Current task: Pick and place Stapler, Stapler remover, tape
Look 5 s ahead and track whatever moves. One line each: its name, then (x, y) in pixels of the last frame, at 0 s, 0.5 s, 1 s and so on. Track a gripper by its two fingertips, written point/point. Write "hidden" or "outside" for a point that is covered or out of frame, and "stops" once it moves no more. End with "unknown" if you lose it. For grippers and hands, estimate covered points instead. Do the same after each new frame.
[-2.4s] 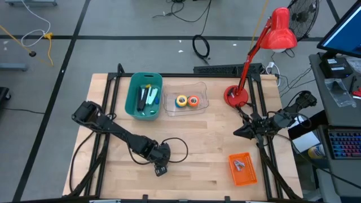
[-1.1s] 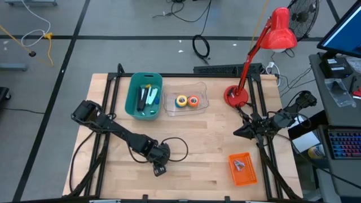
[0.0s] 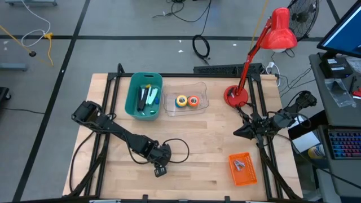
robot's left gripper: (162, 162)/(162, 163) (165, 161)/(165, 161) (192, 143)/(192, 143) (198, 127)/(198, 127) (198, 122)/(198, 122) (199, 123)/(199, 123) (198, 123)/(198, 123) stops
robot's right gripper: (234, 134)/(234, 134) (234, 134)/(234, 134) (232, 140)/(232, 140) (223, 139)/(221, 134) (211, 136)/(210, 131) (207, 132)/(206, 126) (206, 131)/(205, 127) (206, 130)/(205, 128) stops

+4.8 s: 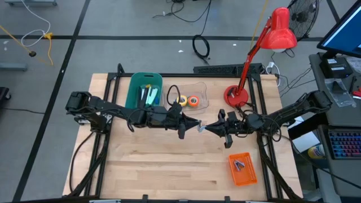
light blue staple remover: (201, 126) (201, 123) (209, 127) (228, 151) (240, 166) hidden hidden (242, 171) stops
robot's left gripper: (198, 121)/(199, 123) (198, 118)/(199, 123) (196, 114)/(197, 118) (195, 126)/(195, 131) (195, 131)/(195, 138) (196, 134)/(195, 141) (180, 131)/(180, 140) (176, 137)/(175, 147) (173, 143)/(172, 153) (175, 143)/(175, 152) (181, 138)/(180, 147)
robot's right gripper: (205, 127)/(205, 127) (206, 125)/(206, 125) (213, 128)/(213, 128) (231, 160)/(231, 160) (245, 171)/(245, 171) (245, 172)/(245, 172) (245, 172)/(245, 172) (246, 180)/(245, 177) (241, 169)/(240, 167) (246, 154)/(244, 152) (250, 151)/(248, 150)

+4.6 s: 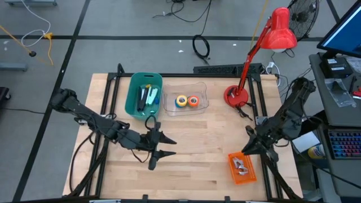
robot's left gripper: (177, 143)/(176, 153) (181, 135)/(181, 144) (183, 130)/(182, 138) (177, 111)/(175, 118) (156, 110)/(155, 117) (142, 108)/(141, 114) (138, 111)/(137, 118) (139, 113)/(138, 120) (144, 113)/(143, 120) stops
robot's right gripper: (244, 154)/(243, 153) (253, 148)/(251, 146) (248, 148)/(246, 146) (244, 140)/(242, 138) (242, 137)/(241, 135) (243, 134)/(242, 132) (235, 136)/(234, 135) (233, 135)/(232, 134) (229, 129)/(228, 127) (230, 129)/(229, 127) (228, 123)/(227, 121)

